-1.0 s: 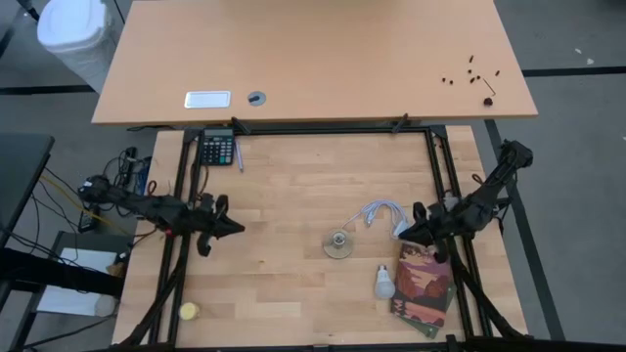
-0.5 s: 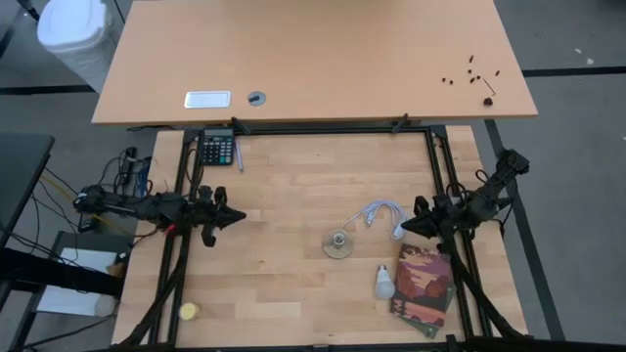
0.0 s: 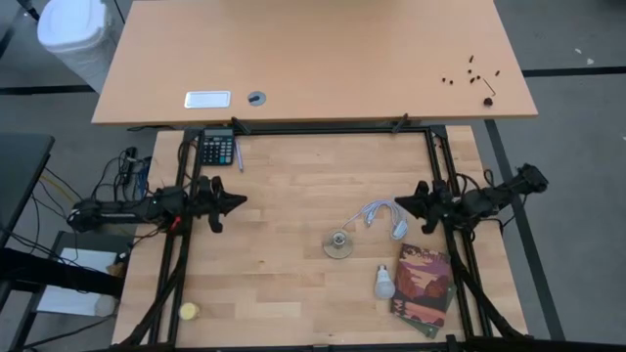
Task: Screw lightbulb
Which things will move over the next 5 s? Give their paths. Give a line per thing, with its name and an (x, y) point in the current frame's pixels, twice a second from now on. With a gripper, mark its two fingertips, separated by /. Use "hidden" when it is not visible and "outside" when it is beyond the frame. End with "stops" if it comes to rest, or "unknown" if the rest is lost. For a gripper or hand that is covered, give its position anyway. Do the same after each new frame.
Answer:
robot's left gripper: (247, 200)/(247, 200) (246, 190)/(246, 190) stops
robot's right gripper: (395, 201)/(395, 200) (396, 177)/(396, 177) stops

